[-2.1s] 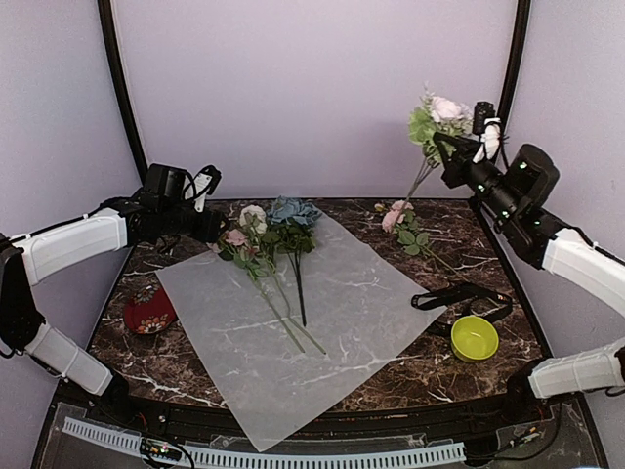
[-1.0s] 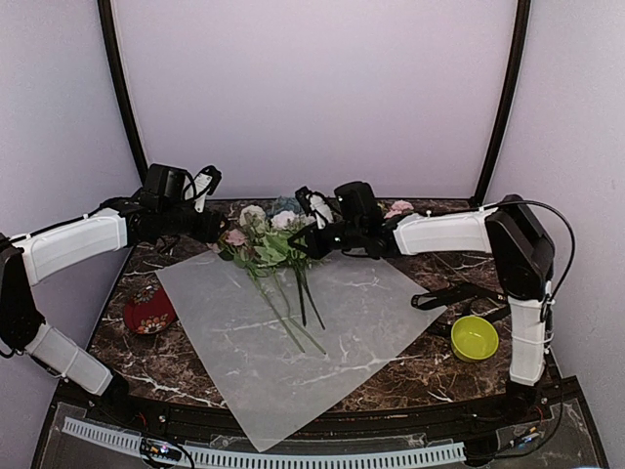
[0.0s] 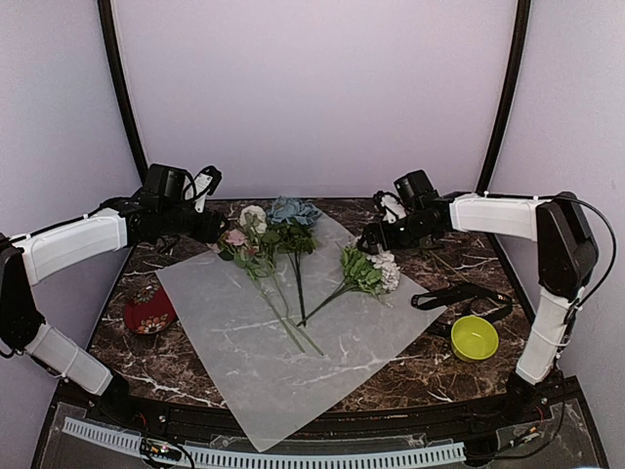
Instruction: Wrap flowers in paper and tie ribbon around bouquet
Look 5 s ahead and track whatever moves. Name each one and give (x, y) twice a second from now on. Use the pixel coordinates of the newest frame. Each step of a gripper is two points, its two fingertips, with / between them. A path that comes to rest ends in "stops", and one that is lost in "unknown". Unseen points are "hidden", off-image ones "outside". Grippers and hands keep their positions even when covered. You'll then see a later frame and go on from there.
white flower bunch with leaves: (361, 277) (361, 275) (348, 254) (320, 245) (308, 256) (312, 273) stops
long pink rose stem with bud: (412, 234) (412, 234) (412, 234) (412, 234) (412, 234) (412, 234) (412, 234) (412, 234) (412, 234) (412, 234) (420, 212)
robot's right gripper: (358, 247)/(388, 243) (361, 264)/(376, 261) (362, 227)/(362, 227) (323, 208)/(323, 207) (307, 250)/(304, 234) (312, 260)/(312, 216) (358, 188)/(388, 170) (419, 188)/(448, 193) (433, 224)/(455, 225) (424, 247)/(443, 243) (429, 254)/(429, 254)

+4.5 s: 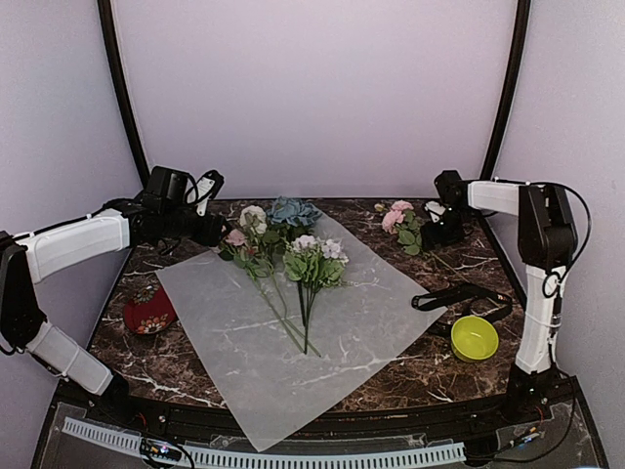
long pink rose stem with bud: (412, 234) (420, 211) (443, 163) (489, 76) (357, 174) (278, 242) (273, 254) stops
robot's left gripper: (213, 222)/(231, 230) (213, 222)/(232, 230) (213, 222)/(232, 230) (213, 222)/(232, 230) (213, 222)/(232, 231) (213, 222)/(232, 230) (213, 222)/(232, 231) (223, 245)/(242, 254) (224, 295)/(241, 300) (229, 308)/(246, 313) (218, 301)/(237, 305)
robot's right gripper: (424, 249)/(442, 245) (429, 254)/(430, 254) (452, 176)/(452, 176) (466, 105)/(466, 105) (275, 227)/(276, 227) (277, 252)/(288, 255) (292, 224)/(307, 225) (314, 284)/(322, 281) (307, 319)/(312, 316) (295, 314)/(300, 311) (370, 274)/(386, 270)

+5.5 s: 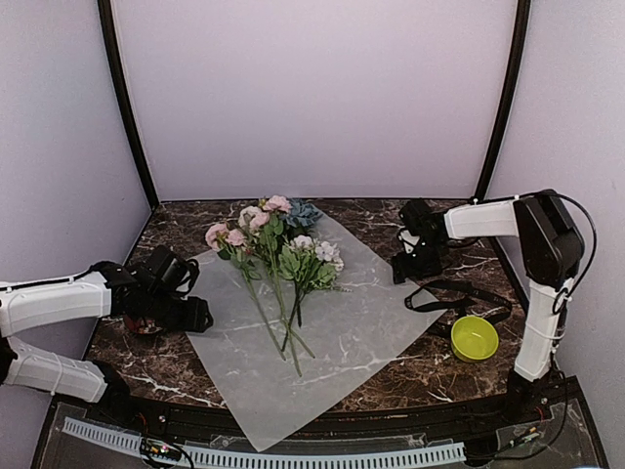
white flower bunch with leaves: (310, 273) (312, 269) (315, 266) (318, 263) (320, 261) stops
long pink rose stem with bud: (273, 254) (277, 251) (280, 247) (283, 244) (285, 243) stops
blue flower: (295, 236) (298, 233) (302, 230) (305, 227) (307, 227) stops
cream rose stem: (264, 250) (266, 247) (269, 244) (272, 241) (273, 240) stops
dusty pink rose stem: (238, 261) (241, 257) (245, 254) (247, 251) (249, 250) stops
translucent white wrapping paper: (291, 321) (295, 316) (299, 310) (303, 305) (306, 303) (309, 302) (312, 300) (314, 292) (316, 286) stops
robot's left gripper: (191, 321)/(212, 322) (193, 339)/(214, 339) (197, 336)/(217, 335) (212, 318)/(232, 320) (272, 352)/(273, 383) (281, 388)/(266, 417) (287, 382)/(278, 400) (285, 384)/(284, 384) (288, 345)/(288, 345) (287, 333)/(288, 334) (289, 331)/(289, 331)
robot's right gripper: (395, 281)/(420, 276) (376, 280)/(393, 279) (381, 282)/(381, 282) (402, 261)/(402, 261) (403, 253)/(403, 253) (404, 255)/(404, 255) (405, 258)/(405, 258) (405, 255)/(416, 255) (390, 244)/(409, 238) (339, 327)/(347, 311) (336, 342)/(337, 342)

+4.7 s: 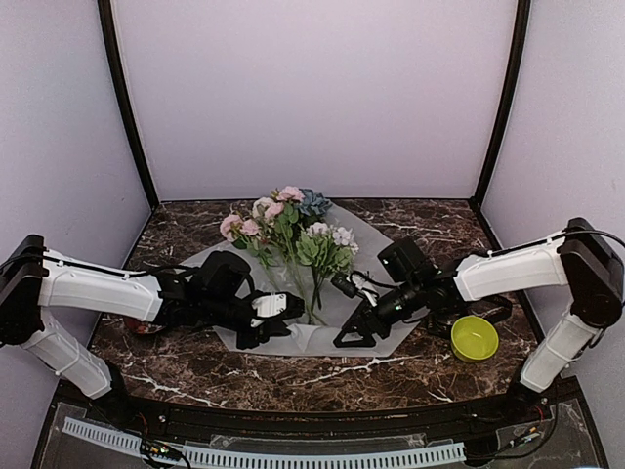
robot's left gripper: (289, 332)/(289, 333) (285, 312)/(288, 339) (268, 311)/(278, 339) (260, 315)/(273, 337) (252, 317)/(267, 337) (251, 282)/(266, 307) (281, 295)/(292, 316) (261, 310)/(275, 327) (234, 319)/(253, 329) (195, 329)/(216, 333) (225, 298)/(242, 304)
robot's right gripper: (336, 344)/(343, 331) (337, 340)/(337, 340) (338, 330)/(338, 330) (339, 319)/(339, 319) (337, 309)/(337, 309) stops

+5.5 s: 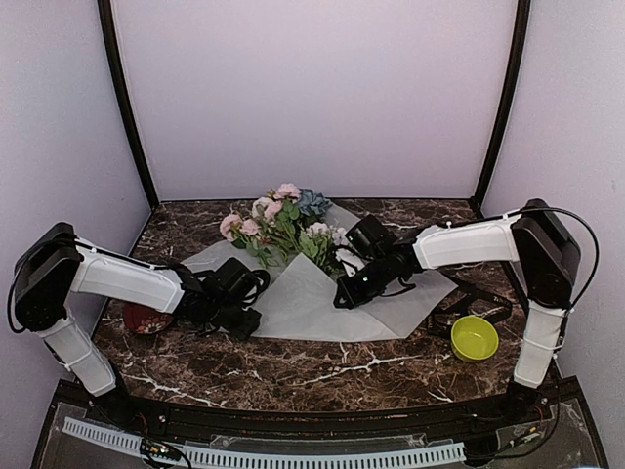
robot's left gripper: (243, 318)/(257, 327) (241, 322)/(256, 330) (239, 323)/(253, 329) (237, 321)/(252, 327) (237, 322)/(251, 327) (237, 322)/(251, 327) (237, 321)/(251, 327) (223, 323)/(241, 329) (208, 337)/(231, 330) (223, 337)/(239, 324) (224, 333)/(229, 327)
robot's right gripper: (336, 304)/(338, 303) (310, 273)/(321, 268) (291, 334)/(291, 334) (343, 340)/(343, 340) (385, 340)/(385, 340) (394, 314)/(394, 314) (286, 314)/(286, 314) (284, 327)/(284, 327) stops

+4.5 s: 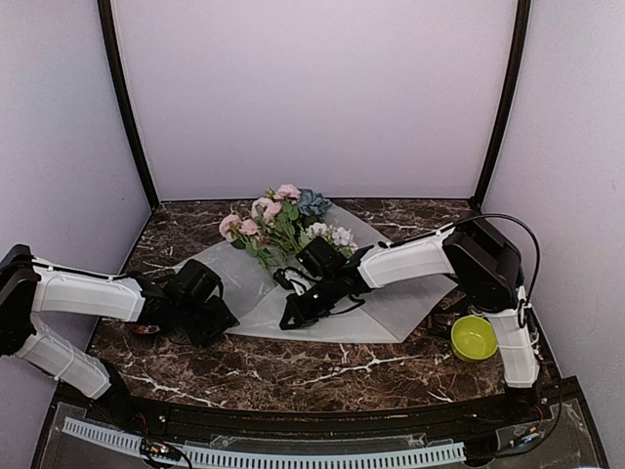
translucent white wrapping paper: (317, 278) (317, 278) (319, 279) (326, 279) (337, 279) (342, 280) (345, 281) stops
robot's left gripper: (223, 337)/(238, 324) (224, 333)/(228, 328) (218, 329)/(219, 329) (230, 303)/(231, 303) (272, 291)/(273, 291) (282, 295)/(283, 295) (303, 308)/(303, 308) (302, 315)/(302, 316) (301, 323)/(302, 323) (301, 322)/(301, 323) (296, 326)/(296, 327)
robot's right gripper: (283, 328)/(283, 328) (283, 328)/(283, 328) (282, 328)/(282, 328) (283, 328)/(283, 328) (284, 326)/(284, 326) (301, 313)/(301, 313) (306, 311)/(306, 311) (319, 262)/(325, 265) (274, 248)/(297, 252) (281, 266)/(286, 267) (286, 266)/(286, 266)

